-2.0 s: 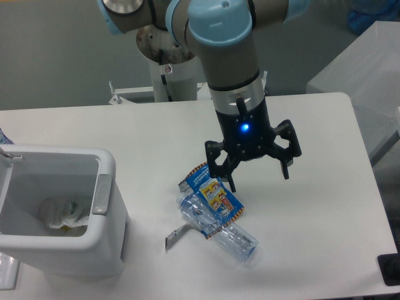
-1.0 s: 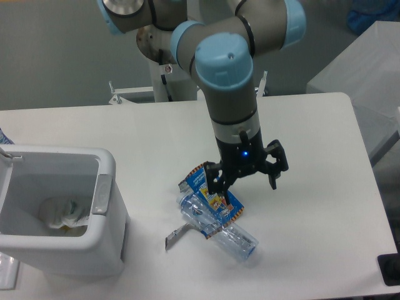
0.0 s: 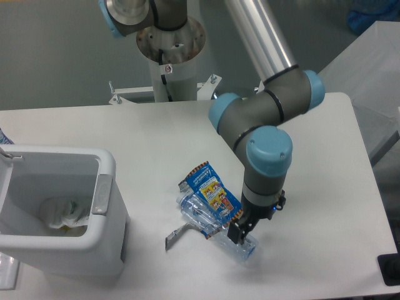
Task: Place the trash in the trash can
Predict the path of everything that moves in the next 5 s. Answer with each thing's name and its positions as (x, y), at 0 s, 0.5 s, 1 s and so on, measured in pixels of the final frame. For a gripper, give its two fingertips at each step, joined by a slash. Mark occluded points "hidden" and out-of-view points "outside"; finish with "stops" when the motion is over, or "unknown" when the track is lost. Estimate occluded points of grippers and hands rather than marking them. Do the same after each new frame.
clear plastic bottle: (219, 227) (219, 227) (219, 227) (219, 226) (219, 225) (219, 223) (220, 223) (224, 220) (234, 212) (234, 202) (158, 179)
gripper: (267, 216)/(241, 239) (268, 235)/(243, 257) (264, 237)/(240, 259) (260, 239)/(236, 262) (258, 240)/(236, 261) (255, 242)/(237, 259) (254, 243)/(236, 259) (263, 242)/(243, 259) (301, 236)/(273, 254) (280, 208)/(240, 223) (193, 187)/(141, 196)

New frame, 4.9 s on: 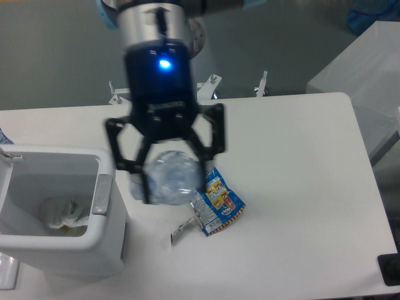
clear plastic bottle: (169, 179) (71, 180) (40, 192) (70, 207) (70, 201) stops
gripper: (201, 190)/(150, 199) (105, 196)/(51, 199) (56, 209)/(3, 208) (68, 216)/(7, 216) (125, 215)/(67, 221) (226, 191)/(187, 206) (253, 187)/(220, 199) (261, 196)/(229, 203) (254, 203)/(222, 205) (244, 208)/(226, 209) (234, 210)/(233, 210)

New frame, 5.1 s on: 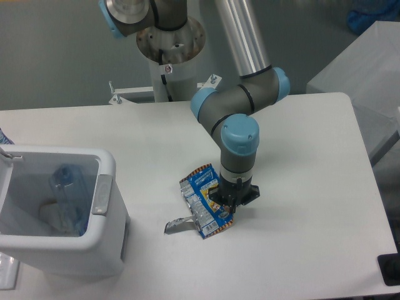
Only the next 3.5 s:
blue snack wrapper: (207, 202) (229, 226) (219, 230) (154, 212) (75, 188) (45, 183) (46, 185) (48, 193)
gripper: (233, 210)/(233, 210) (241, 214)/(241, 214) (249, 202)/(248, 202) (161, 163)/(160, 163) (59, 136)/(58, 135) (51, 155)/(49, 155) (48, 162)/(45, 161) (53, 182)/(27, 169)

